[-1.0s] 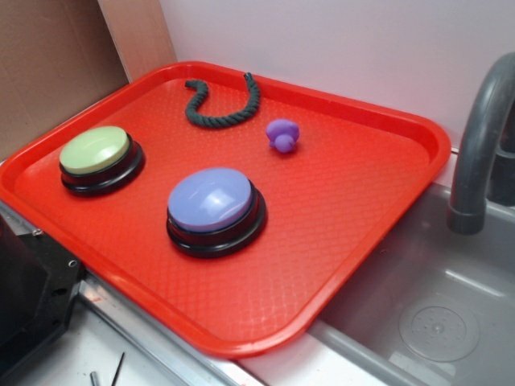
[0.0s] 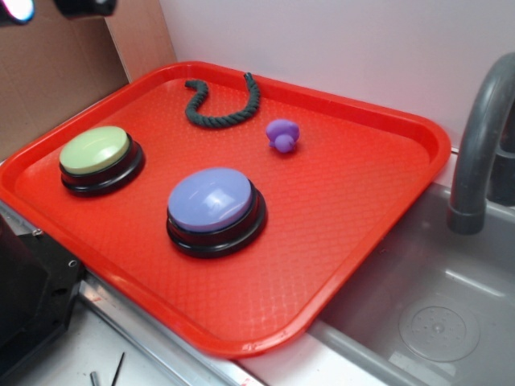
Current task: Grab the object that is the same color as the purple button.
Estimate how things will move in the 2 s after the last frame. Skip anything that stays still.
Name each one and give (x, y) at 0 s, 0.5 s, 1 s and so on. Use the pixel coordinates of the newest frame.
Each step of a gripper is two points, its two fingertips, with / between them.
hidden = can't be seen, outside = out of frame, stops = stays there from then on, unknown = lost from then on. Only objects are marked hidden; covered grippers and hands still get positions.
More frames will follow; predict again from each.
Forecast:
robot's right gripper: (38, 29)/(103, 20) (140, 79)/(210, 60) (221, 125)/(283, 106) (263, 141)/(322, 125) (276, 146)/(320, 136)

